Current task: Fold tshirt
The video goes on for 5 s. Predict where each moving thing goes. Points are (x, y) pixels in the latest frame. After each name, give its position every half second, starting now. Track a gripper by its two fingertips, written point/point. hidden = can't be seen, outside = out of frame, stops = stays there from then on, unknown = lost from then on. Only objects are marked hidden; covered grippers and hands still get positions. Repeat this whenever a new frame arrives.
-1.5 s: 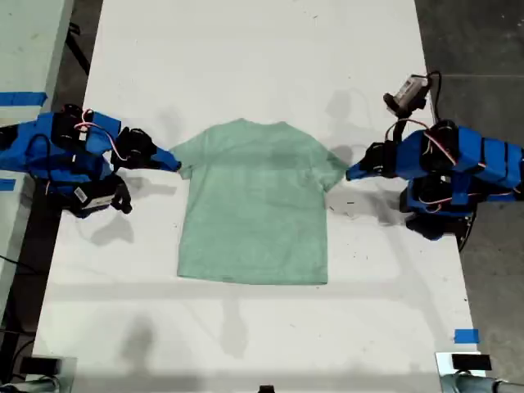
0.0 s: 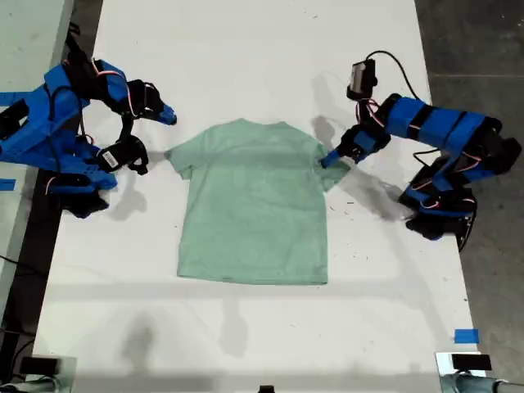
robot's left gripper: (172, 121)/(173, 121) (173, 122)/(173, 122) (170, 124)/(170, 124) (167, 126)/(167, 126) (166, 126)/(166, 126) (166, 126)/(166, 126) (167, 128)/(167, 128) (170, 129)/(175, 128) (179, 126)/(179, 126) (187, 121)/(202, 122) (185, 138)/(204, 141)
robot's right gripper: (355, 160)/(331, 164) (356, 170)/(334, 174) (354, 160)/(331, 164) (351, 160)/(334, 163) (352, 157)/(351, 157) (321, 142)/(320, 143) (281, 157)/(280, 157) (287, 144)/(267, 148) (327, 135)/(309, 138) (338, 144)/(323, 147) (341, 147)/(327, 149)

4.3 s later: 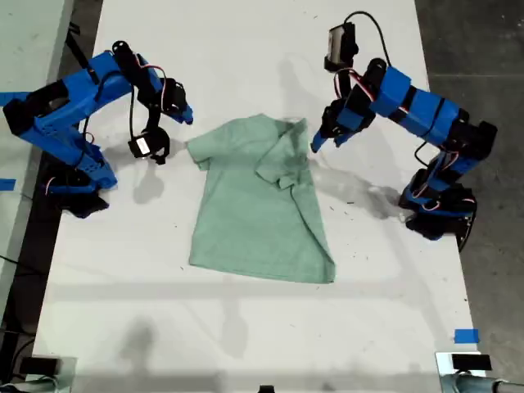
mint green t-shirt: (259, 202) (259, 202) (259, 202) (236, 186) (233, 184) (236, 187) (237, 188) (237, 188) (237, 188) (238, 187) (241, 186)
robot's left gripper: (185, 119)/(187, 119) (188, 132)/(207, 135) (183, 146)/(198, 149) (180, 128)/(181, 128) (205, 125)/(206, 125) (242, 128)/(242, 129) (250, 139)/(269, 142) (230, 133)/(249, 135) (195, 179)/(213, 180) (192, 190)/(210, 191) (192, 191)/(209, 191)
robot's right gripper: (335, 143)/(319, 147) (340, 145)/(326, 148) (339, 146)/(326, 149) (343, 147)/(329, 149) (349, 147)/(335, 149) (352, 150)/(338, 152) (350, 153)/(336, 154) (335, 173)/(319, 175) (314, 202)/(295, 208) (302, 218)/(285, 225) (303, 225)/(294, 228)

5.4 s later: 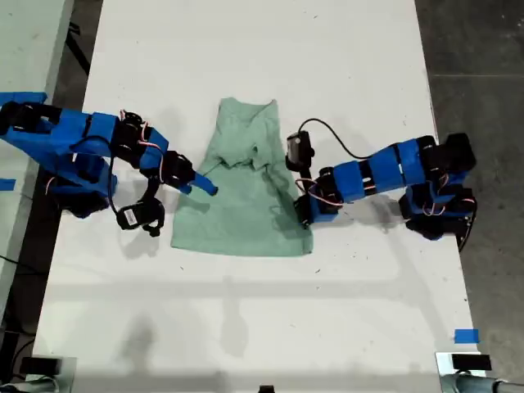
robot's left gripper: (192, 192)/(209, 193) (192, 195)/(209, 195) (192, 194)/(209, 195) (190, 194)/(208, 194) (180, 201)/(198, 201) (176, 212)/(192, 211) (180, 221)/(193, 221) (168, 211)/(169, 210) (207, 216)/(207, 216) (201, 215)/(220, 221) (171, 195)/(187, 194)
robot's right gripper: (306, 223)/(304, 223) (290, 219)/(290, 219) (272, 226)/(256, 232) (289, 199)/(270, 206) (306, 185)/(290, 191) (326, 174)/(311, 178) (329, 174)/(314, 177) (332, 175)/(318, 177) (330, 176)/(317, 179) (329, 179)/(316, 181) (319, 190)/(304, 194)

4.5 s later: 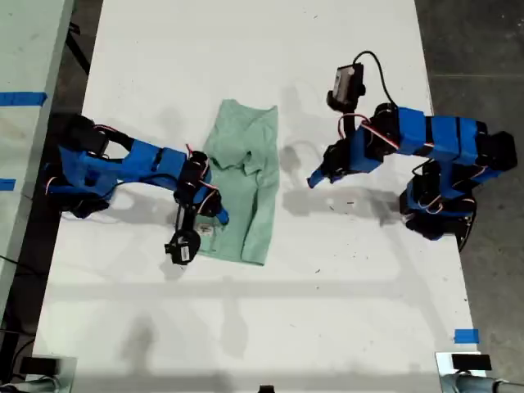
mint green t-shirt: (237, 183) (237, 183) (237, 183) (237, 183) (237, 184) (237, 187) (237, 190) (239, 192) (242, 177) stops
robot's left gripper: (201, 215)/(220, 221) (171, 195)/(187, 194) (186, 209)/(204, 210) (189, 226)/(206, 229) (191, 238)/(206, 242) (190, 247)/(201, 251) (193, 253)/(194, 254) (208, 241)/(209, 241) (224, 176)/(225, 176) (204, 121)/(225, 120) (169, 103)/(180, 100)
robot's right gripper: (329, 179)/(316, 181) (319, 190)/(304, 194) (291, 217)/(272, 223) (275, 236)/(258, 242) (270, 241)/(253, 247) (259, 249)/(246, 254) (265, 256)/(264, 256) (269, 246)/(268, 246) (268, 183)/(267, 183) (303, 129)/(274, 129) (374, 128)/(350, 125)

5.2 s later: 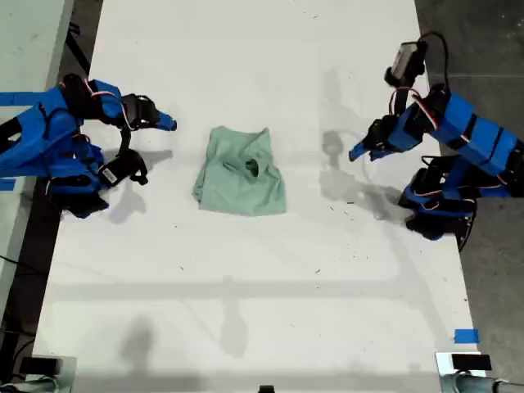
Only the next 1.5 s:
robot's left gripper: (172, 127)/(173, 127) (180, 174)/(180, 174) (179, 180)/(179, 180) (179, 182)/(180, 182)
robot's right gripper: (370, 157)/(357, 157) (322, 190)/(322, 190) (261, 198)/(261, 198) (273, 141)/(273, 141)

